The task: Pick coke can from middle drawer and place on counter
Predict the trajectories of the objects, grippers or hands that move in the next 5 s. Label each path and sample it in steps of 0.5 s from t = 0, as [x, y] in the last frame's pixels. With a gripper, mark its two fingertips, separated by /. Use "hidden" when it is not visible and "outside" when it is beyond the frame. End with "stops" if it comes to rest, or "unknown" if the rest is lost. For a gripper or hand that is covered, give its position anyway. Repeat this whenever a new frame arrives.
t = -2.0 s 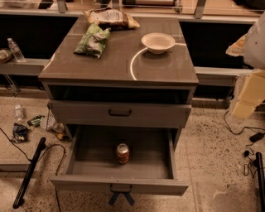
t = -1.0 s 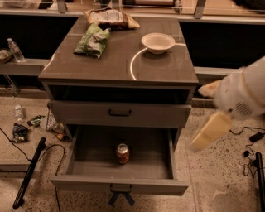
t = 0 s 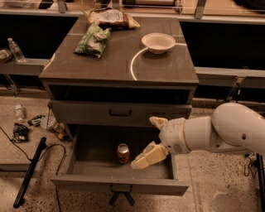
red coke can: [123, 154] [123, 154] [123, 154] [123, 154] [123, 154] [123, 154] [123, 154] [123, 154] [123, 154] [125, 155] [135, 152]
white gripper with yellow fingers: [132, 166]/[150, 119] [132, 173]/[152, 129] [133, 176]/[154, 138] [131, 174]/[153, 141] [127, 171]/[150, 140] [121, 164]/[140, 141] [118, 165]/[137, 140] [116, 162]/[131, 143] [116, 157]/[125, 145] [118, 158]/[127, 146] [128, 154]/[137, 142]

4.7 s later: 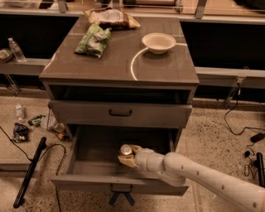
red coke can: [126, 155] [140, 150] [154, 145] [155, 129] [155, 125] [162, 102] [160, 77] [149, 58] [132, 44] [122, 42] [120, 45]
white gripper with yellow fingers: [119, 158]/[128, 146] [132, 152]/[142, 140] [145, 147]/[157, 134] [145, 132]/[159, 117] [145, 129]/[159, 113] [151, 106]/[167, 88] [148, 82]/[165, 61] [138, 64]/[154, 42] [122, 50]/[135, 27] [112, 47]/[125, 26] [111, 48]/[123, 31]

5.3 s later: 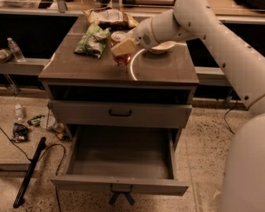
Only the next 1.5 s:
red coke can: [120, 48] [126, 52] stops
white gripper with yellow fingers: [112, 51]/[123, 35] [117, 53]/[129, 39] [123, 55]/[139, 36] [128, 58]/[147, 34]

